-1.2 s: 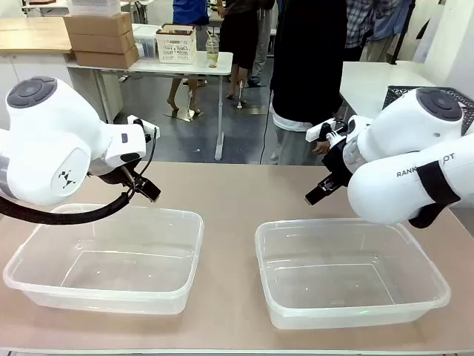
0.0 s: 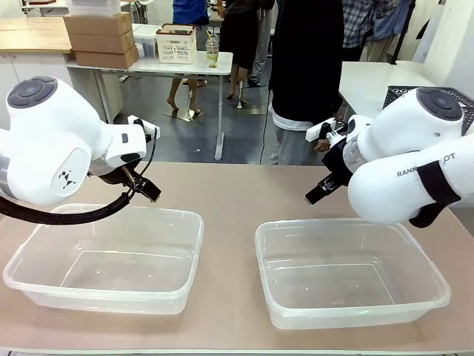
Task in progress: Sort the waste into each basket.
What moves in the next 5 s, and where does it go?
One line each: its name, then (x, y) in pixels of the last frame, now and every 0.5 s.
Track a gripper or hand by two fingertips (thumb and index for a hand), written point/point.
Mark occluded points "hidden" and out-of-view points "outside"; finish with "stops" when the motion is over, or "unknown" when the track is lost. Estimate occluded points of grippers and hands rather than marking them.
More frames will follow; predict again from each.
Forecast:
dark gray perforated basket: (430, 119) (423, 129) (416, 139) (409, 150) (403, 160) (396, 170) (389, 181) (387, 185) (387, 185) (387, 185) hidden
crushed red can: hidden hidden hidden hidden hidden hidden (416, 189) (412, 184) (407, 181) (406, 185) hidden
hand on the left: outside outside outside outside outside outside (385, 145)/(398, 148) (386, 165)/(391, 174) (383, 179)/(385, 195) (378, 169)/(384, 188) outside
hand on the right: (318, 143)/(315, 150) (332, 150)/(331, 156) (345, 156)/(348, 162) (359, 163)/(364, 168) (372, 169)/(380, 173) (386, 176)/(397, 179) (399, 182)/(413, 185) (397, 178)/(411, 177) (388, 165)/(407, 169) (387, 157)/(416, 173) outside
robot's left gripper: (155, 199)/(130, 183) (152, 145)/(123, 123) (162, 156)/(137, 137) (63, 57)/(61, 78) (36, 46)/(38, 76) (35, 45)/(36, 75) (38, 74)/(36, 98) (7, 200)/outside (10, 203)/outside (29, 220)/outside (21, 219)/outside
robot's right gripper: (332, 183)/(308, 200) (378, 113)/(349, 131) (361, 120)/(336, 139) (371, 100)/(358, 116) (371, 100)/(358, 116) (371, 100)/(358, 116) (371, 100)/(358, 116) (386, 95)/(384, 110) (377, 100)/(373, 116) (232, 220)/(210, 255) (208, 231)/(179, 271)

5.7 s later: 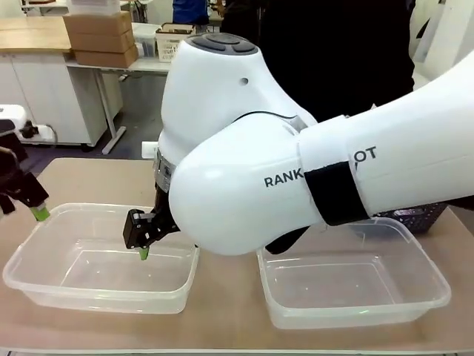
clear plastic bin: (105, 257) (105, 257) (105, 257) (105, 254) (105, 249) (105, 244) (120, 228) (137, 208) (172, 190) (232, 187) (246, 189)
crushed red can: hidden hidden (398, 188) (399, 189) (399, 189) (400, 190) (399, 189) (399, 189) (398, 188) (376, 169) (377, 159)
crushed black Pepsi can: hidden hidden hidden hidden hidden (387, 187) (387, 186) (387, 186) (385, 184) hidden (376, 181)
crushed red can: hidden hidden hidden hidden hidden (392, 174) (392, 174) (392, 174) (389, 173) hidden (361, 179)
hand on the left: outside outside (373, 163)/(374, 172) (370, 159)/(371, 169) (364, 153)/(366, 164) (359, 146)/(362, 158) (358, 145)/(359, 157) (358, 145)/(356, 157) (357, 147)/(356, 160) (371, 150)/(371, 162) (381, 148)/(376, 161)
hand on the right: outside outside (389, 161)/(407, 182) (387, 163)/(407, 184) (383, 167)/(407, 188) (379, 171)/(407, 192) (379, 171)/(407, 193) (379, 171)/(407, 193) (377, 168)/(405, 189) (378, 156)/(395, 170) (379, 149)/(390, 160)
robot's left gripper: (42, 219)/(12, 212) (46, 228)/(17, 221) (55, 249)/(34, 243) (61, 245)/(49, 241) (56, 239)/(52, 238) (55, 231)/(53, 231) (56, 190)/(54, 191) (60, 202)/(58, 202) (105, 171)/(103, 172) (171, 173)/(169, 173) (173, 175)/(171, 175)
robot's right gripper: (196, 245)/(147, 253) (213, 250)/(165, 253) (207, 272)/(167, 264) (202, 275)/(177, 268) (196, 272)/(191, 270) (201, 267)/(198, 267) (231, 223)/(228, 223) (226, 231)/(223, 231) (273, 197)/(270, 197) (325, 197)/(322, 197) (326, 199)/(324, 199)

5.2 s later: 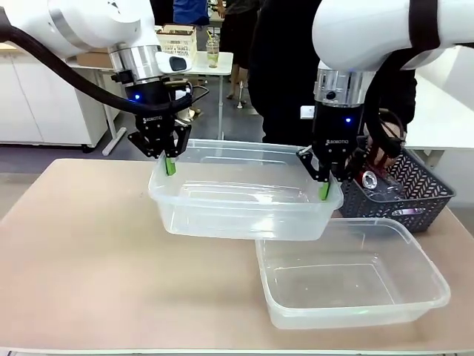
crushed red can: (378, 152) (359, 132) (309, 125) (268, 158) (292, 197) (282, 200) (289, 201) (297, 201) stops
crushed black Pepsi can: (376, 181) (373, 179) (369, 175) (365, 164) (338, 140) (276, 114) (234, 165) (220, 205) stops
crushed red can: (361, 179) hidden hidden hidden (358, 176) (357, 175) (359, 148) (319, 147) (251, 177) (268, 191) (268, 191)
hand on the left: (380, 148)/(376, 162) (351, 127)/(348, 143) (302, 118)/(293, 133) (275, 117)/(263, 130) (290, 105)/(293, 124) (258, 96)/(269, 123) (263, 90)/(270, 111) (269, 114)/(264, 128) (259, 156)/(241, 168) (237, 130)/(228, 136) (213, 113)/(203, 131)
hand on the right: (378, 147)/(389, 159) (371, 129)/(373, 143) (365, 139)/(364, 152) (360, 158)/(369, 173) (358, 148)/(370, 165) (356, 164)/(365, 175) (362, 142)/(366, 154) (364, 125)/(366, 137) (358, 130)/(363, 137) (358, 128)/(362, 134) outside

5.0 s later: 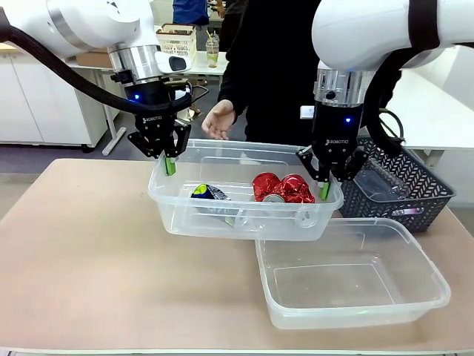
clear plastic bin: (246, 189) (238, 168) (237, 161) (238, 158) (238, 159) (237, 160) (237, 160) (236, 158) (221, 155) (149, 156) (76, 180)
crushed red can: (298, 200) (293, 180) (287, 171) (288, 168) (286, 169) (284, 170) (282, 171) (281, 168) (261, 169) (165, 181) (68, 215)
crushed black Pepsi can: (219, 205) (213, 187) (216, 178) (218, 174) (217, 176) (216, 177) (216, 178) (215, 174) (200, 163) (140, 152) (90, 171)
crushed red can: (268, 191) (263, 171) (253, 163) (253, 161) (251, 162) (249, 163) (248, 163) (249, 161) (237, 159) (162, 166) (84, 197)
hand on the left: (213, 113)/(203, 131) (193, 113)/(213, 151) (186, 117)/(213, 156) (190, 119)/(213, 154) (190, 119)/(211, 154) (190, 119)/(210, 155) (190, 119)/(209, 155) (185, 120)/(206, 152) (164, 126)/(181, 145) (117, 131)/(109, 136) (98, 148)/(91, 151)
hand on the right: outside (301, 119)/(293, 152) (294, 126)/(285, 152) (295, 124)/(284, 151) (291, 125)/(282, 151) (287, 125)/(281, 152) (283, 126)/(280, 151) (284, 125)/(279, 150) (274, 129)/(269, 154) (215, 135)/(217, 160) (236, 143)/(231, 155)
robot's left gripper: (173, 175)/(171, 175) (175, 155)/(174, 156) (183, 153)/(181, 153) (182, 149)/(180, 149) (182, 149)/(180, 149) (191, 143)/(169, 147) (186, 129)/(159, 133) (188, 123)/(157, 127) (188, 122)/(157, 127) (181, 124)/(149, 126) (231, 175)/(198, 168)
robot's right gripper: (326, 199)/(324, 199) (316, 180)/(314, 180) (306, 169)/(304, 169) (309, 164)/(307, 164) (309, 165)/(307, 165) (325, 158)/(295, 157) (315, 142)/(287, 131) (313, 135)/(284, 119) (313, 137)/(284, 121) (338, 137)/(310, 119) (446, 179)/(415, 171)

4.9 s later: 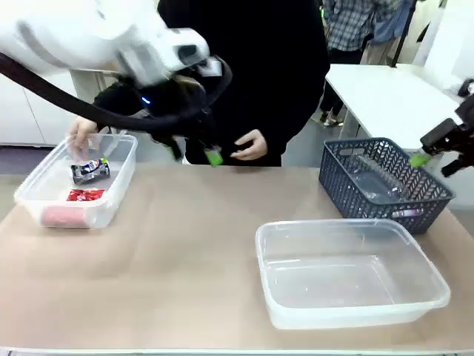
clear plastic bin: (351, 272) (351, 272) (351, 272) (351, 272) (351, 272) (351, 272) (350, 272) (350, 270) (334, 258) (290, 235) (246, 213)
water bottle with blue cap: (400, 211) (400, 211) (400, 211) (400, 211) (400, 211) (398, 206) (384, 189) (374, 171) (380, 172) (371, 179) (362, 186)
clear plastic cup: (380, 189) (380, 189) (380, 189) (380, 189) (380, 189) hidden hidden (373, 187) (369, 181) (374, 179) (379, 177)
clear unlabeled plastic bottle: (378, 177) (378, 177) (378, 177) (378, 177) (381, 178) (384, 179) (386, 180) (384, 182) (379, 182) (383, 184) (387, 186)
hand on the left: (80, 146)/(73, 148) (172, 157)/(163, 160) outside (306, 97)/(315, 108) (367, 165)/(368, 182) (390, 187)/(388, 204) (389, 176)/(380, 191) (374, 158)/(359, 171) (373, 159)/(360, 168) (366, 164)/(356, 174) (358, 169)/(352, 179)
hand on the right: (236, 143)/(231, 155) outside outside (366, 129)/(378, 135) (374, 152)/(391, 161) (379, 160)/(393, 165) (376, 163)/(390, 169) (377, 159)/(393, 167) (378, 155)/(396, 161) (373, 163)/(399, 165) (369, 170)/(402, 170)
robot's left gripper: (209, 159)/(176, 154) (235, 172)/(202, 165) (275, 196)/(235, 204) (290, 212)/(248, 221) (289, 247)/(247, 247) (279, 254)/(249, 251) (264, 258)/(256, 257) (260, 253)/(257, 253) (246, 232)/(242, 232) (197, 198)/(193, 198) (155, 178)/(152, 178)
robot's right gripper: (439, 171)/(409, 159) (447, 181)/(417, 174) (451, 230)/(418, 237) (448, 245)/(416, 253) (440, 259)/(409, 266) (421, 256)/(398, 256) (410, 253)/(405, 253) (410, 254)/(407, 254) (429, 248)/(426, 248) (382, 205)/(380, 205) (330, 190)/(327, 190)

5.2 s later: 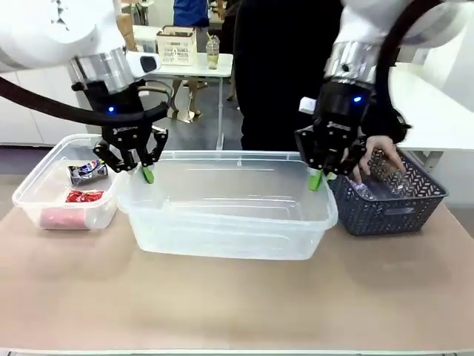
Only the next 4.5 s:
water bottle with blue cap: (358, 188) (353, 174) hidden hidden hidden (219, 184) (199, 205) (205, 196) stops
clear plastic cup: (381, 177) (379, 179) (376, 179) (372, 176) (367, 169) (362, 159) hidden (223, 115) (197, 167) (181, 197)
clear unlabeled plastic bottle: (389, 187) (382, 190) (380, 190) (380, 190) (379, 190) (378, 190) (378, 190) (357, 169) (302, 116) (247, 105)
hand on the left: (355, 171)/(350, 182) (350, 152)/(347, 165) (339, 127)/(337, 144) (324, 99)/(322, 119) (283, 109)/(274, 131) (253, 123)/(242, 143) (265, 89)/(257, 109) (247, 90)/(227, 117) (247, 70)/(240, 104) (238, 74)/(224, 109)
hand on the right: (367, 174)/(403, 171) (365, 168)/(397, 180) (359, 163)/(387, 181) (352, 158)/(375, 178) (348, 155)/(370, 172) (348, 154)/(374, 165) outside (346, 143)/(373, 158) (310, 97)/(317, 130) (288, 69)/(284, 113)
robot's right gripper: (315, 191)/(312, 190) (302, 191)/(299, 190) stops

